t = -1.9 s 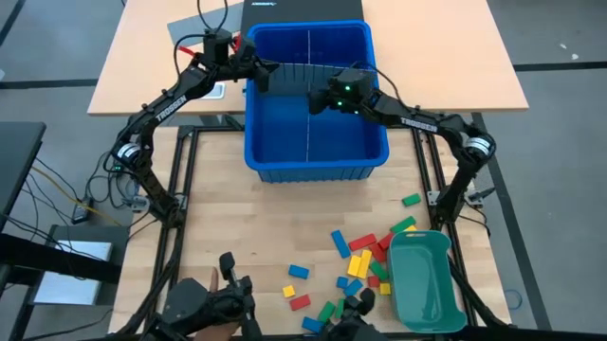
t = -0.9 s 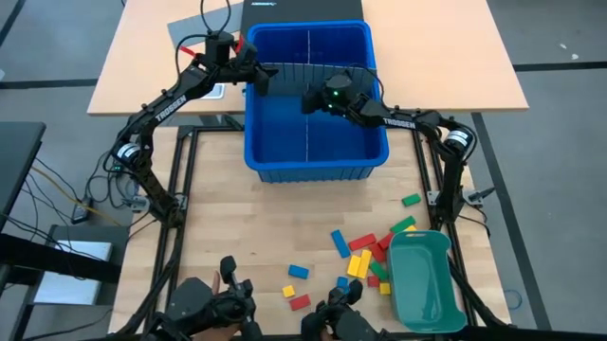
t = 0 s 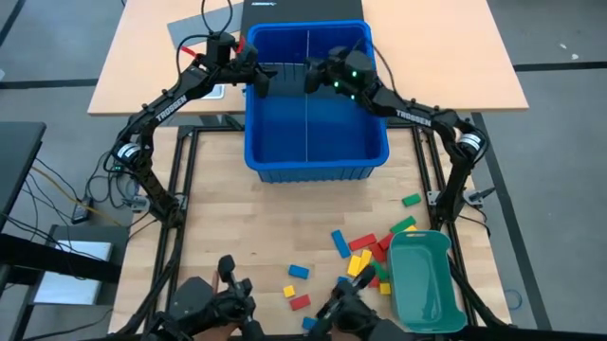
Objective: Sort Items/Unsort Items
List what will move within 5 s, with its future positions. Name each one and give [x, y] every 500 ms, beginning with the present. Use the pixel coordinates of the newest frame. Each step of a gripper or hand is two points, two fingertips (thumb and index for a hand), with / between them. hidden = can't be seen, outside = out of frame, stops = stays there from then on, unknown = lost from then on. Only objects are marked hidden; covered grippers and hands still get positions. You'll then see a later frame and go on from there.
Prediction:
hand on the left: [237, 306]/[215, 272] [236, 303]/[214, 270] [236, 301]/[213, 267] [235, 304]/[214, 274] [231, 297]/[213, 271] [229, 290]/[207, 260] [227, 289]/[200, 252] [226, 289]/[193, 244] [217, 279]/[187, 238] [218, 279]/[194, 239] [220, 285]/[197, 244]
hand on the right: [332, 322]/[359, 294] [347, 304]/[376, 279] [349, 306]/[376, 279] [354, 304]/[381, 276] [353, 311]/[377, 283] [351, 316]/[373, 288] stops
robot's left gripper: [276, 72]/[276, 72] [275, 68]/[275, 68] [275, 62]/[275, 62] [264, 72]/[265, 72] [256, 72]/[256, 73] [256, 65]/[256, 65] [255, 39]/[255, 39] [260, 40]/[261, 40] [253, 39]/[255, 41] [256, 53]/[256, 53] [260, 61]/[260, 61]
robot's right gripper: [307, 57]/[307, 57] [326, 55]/[326, 55] [326, 62]/[326, 62] [328, 57]/[328, 57] [324, 61]/[324, 61] [319, 67]/[319, 67] stops

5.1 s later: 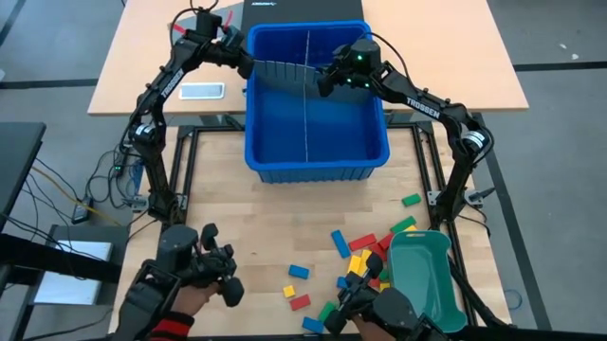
hand on the left: [220, 286]/[197, 245] [222, 290]/[197, 246] [212, 299]/[189, 252] [215, 295]/[195, 252] [221, 297]/[208, 258] [223, 298]/[213, 260] [223, 299]/[213, 261] [224, 302]/[214, 264] [226, 308]/[217, 270] [226, 313]/[218, 275] [224, 318]/[215, 279]
hand on the right: [352, 316]/[373, 287] [352, 316]/[373, 287] [352, 316]/[373, 287] [352, 316]/[373, 287] [353, 316]/[373, 286] [358, 325]/[375, 293] [365, 339]/[373, 324] outside outside outside outside
robot's left gripper: [260, 61]/[260, 61] [264, 58]/[264, 58] [255, 48]/[259, 53] [252, 55]/[257, 62] [265, 65]/[267, 70] [265, 69]/[265, 69] [264, 70]/[264, 70] [264, 70]/[264, 71] [265, 76]/[265, 76] [265, 81]/[265, 81] [263, 82]/[264, 82]
robot's right gripper: [317, 69]/[317, 69] [317, 68]/[317, 68] [316, 70]/[317, 69] [315, 70]/[316, 69] [316, 70]/[317, 69] [317, 69]/[318, 69] [321, 128]/[321, 127] [335, 171]/[335, 171] stops

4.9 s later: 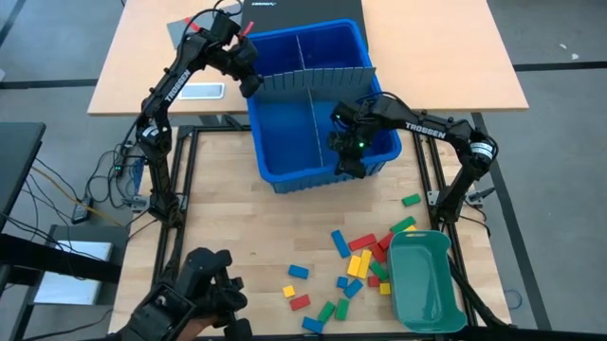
blue plastic bin: [321, 106] [321, 106] [320, 106] [318, 104] [317, 101] [314, 99] [310, 97] stops
grey slotted divider: [314, 86] [313, 86] [312, 86] [312, 84] [311, 81] [311, 78] [310, 76] stops
hand on the left: [224, 317]/[215, 278] [224, 321]/[216, 282] [226, 323]/[216, 285] [229, 317]/[216, 281] [231, 308]/[216, 275] [233, 299]/[216, 270] [233, 298]/[216, 269] [236, 291]/[217, 263] [240, 283]/[221, 257] [241, 283]/[223, 258] [238, 289]/[214, 260]
robot's left gripper: [263, 82]/[263, 82] [263, 84]/[264, 85] [265, 91]/[265, 91] [260, 79]/[260, 80] [258, 71]/[259, 72] [257, 66]/[257, 66] [256, 64]/[257, 65] [256, 60]/[256, 60] [258, 55]/[258, 55] [260, 53]/[260, 53] [256, 63]/[257, 63]

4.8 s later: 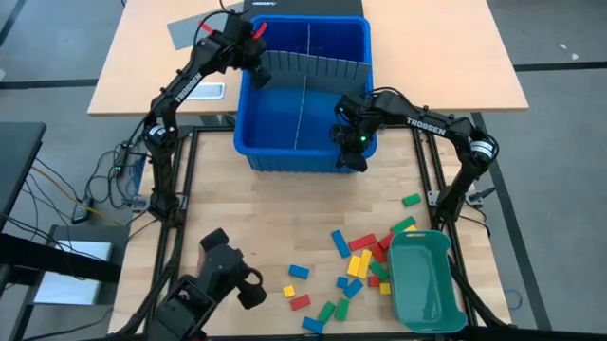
blue plastic bin: [306, 94] [306, 94] [306, 94] [306, 95] [306, 95] [306, 95] [307, 94] [307, 94] [306, 94] [306, 99] [307, 109]
grey slotted divider: [311, 72] [310, 74] [310, 75] [310, 75] [310, 75] [310, 75] [310, 73] [310, 72] [310, 74] [311, 79] [314, 89]
hand on the left: [240, 287]/[222, 260] [235, 293]/[202, 258] [235, 301]/[204, 261] [245, 302]/[224, 263] [267, 289]/[249, 258] [272, 287]/[254, 257] [274, 289]/[256, 258] [274, 290]/[257, 260] [266, 297]/[248, 263] [257, 309]/[238, 270] [259, 323]/[241, 282]
hand on the right: outside outside outside outside [372, 323]/[401, 299] [370, 317]/[399, 296] [369, 321]/[397, 300] [368, 326]/[394, 304] [367, 332]/[390, 306] outside outside
robot's left gripper: [258, 60]/[258, 60] [254, 65]/[256, 67] [242, 53]/[248, 60] [276, 36]/[277, 37] [289, 53]/[289, 53] [292, 55]/[292, 55] [292, 62]/[292, 62] [294, 63]/[294, 63] [290, 58]/[290, 59] [283, 60]/[283, 61] [285, 64]/[285, 65]
robot's right gripper: [337, 166]/[337, 166] [338, 166]/[337, 165] [340, 159]/[340, 155] [333, 91]/[333, 90] [339, 56]/[339, 56] [340, 65]/[340, 65] [340, 74]/[340, 74] [335, 80]/[335, 80] [324, 89]/[324, 89] [334, 153]/[334, 153] [333, 183]/[333, 182]

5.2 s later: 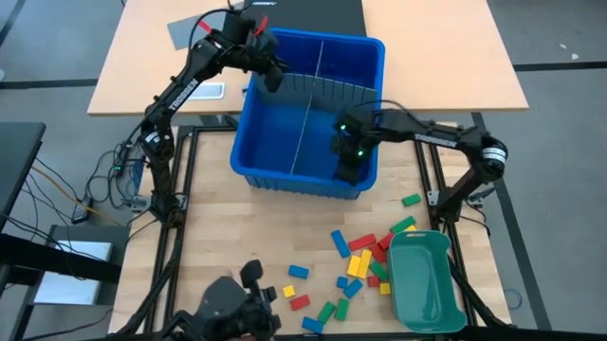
grey slotted divider: [316, 94] [316, 94] [316, 94] [316, 94] [316, 94] [318, 67] [320, 40] [312, 18] [309, 11] [319, 19] [322, 21]
hand on the left: [262, 330]/[243, 287] [282, 327]/[254, 271] [289, 322]/[268, 263] [291, 320]/[273, 260] [291, 319]/[267, 259] [286, 316]/[259, 264] [281, 312]/[250, 270] [289, 290]/[252, 276] [285, 320]/[249, 298] [296, 336]/[265, 319] [299, 339]/[267, 322]
hand on the right: outside outside outside outside outside outside outside outside [409, 333]/[446, 337] [396, 334]/[438, 337] outside
robot's left gripper: [290, 67]/[292, 69] [300, 65]/[305, 75] [306, 72]/[310, 82] [308, 79]/[310, 86] [309, 81]/[309, 83] [307, 62]/[307, 62] [305, 37]/[305, 37] outside outside outside outside
robot's right gripper: [334, 179]/[334, 178] [348, 138]/[349, 132] [357, 127]/[359, 121] [358, 123]/[360, 117] [358, 123]/[360, 117] [358, 122]/[360, 116] [355, 115]/[357, 108] [350, 69]/[353, 66] [366, 31]/[366, 25] [362, 23]/[361, 16] [351, 20]/[350, 15]

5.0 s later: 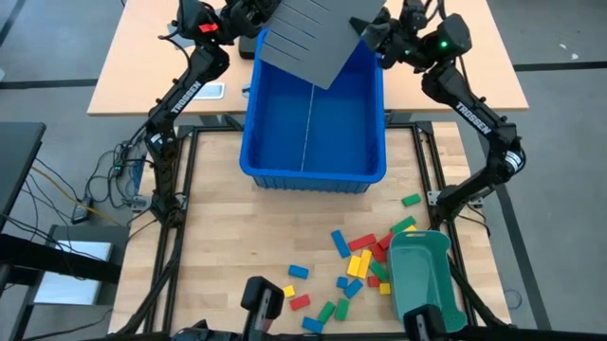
grey slotted divider: [322, 21] [323, 19] [334, 16] [352, 18] [348, 38] [340, 67] [333, 91] [330, 97] [333, 101] [337, 91] [337, 65]
hand on the left: [299, 339]/[267, 322] [297, 328]/[264, 314] [276, 286]/[252, 305] [249, 272]/[202, 264] [220, 302]/[175, 265] [203, 325]/[166, 291] [201, 339]/[168, 318] [223, 339]/[190, 332] outside outside [274, 332]/[233, 310]
robot's left gripper: outside outside outside outside [264, 27]/[267, 32] [255, 34]/[258, 39] [254, 36]/[254, 45] [270, 47]/[268, 57] [290, 65]/[288, 74] [305, 73]/[305, 75] [290, 32]/[290, 33]
robot's right gripper: [351, 20]/[350, 15] [346, 16]/[346, 16] [355, 11]/[355, 11] [377, 13]/[377, 13] [361, 44]/[361, 44] [364, 85]/[364, 85] [358, 104]/[358, 104] [356, 109]/[356, 109] [356, 112]/[356, 112] [357, 110]/[357, 109] [372, 56]/[376, 49]

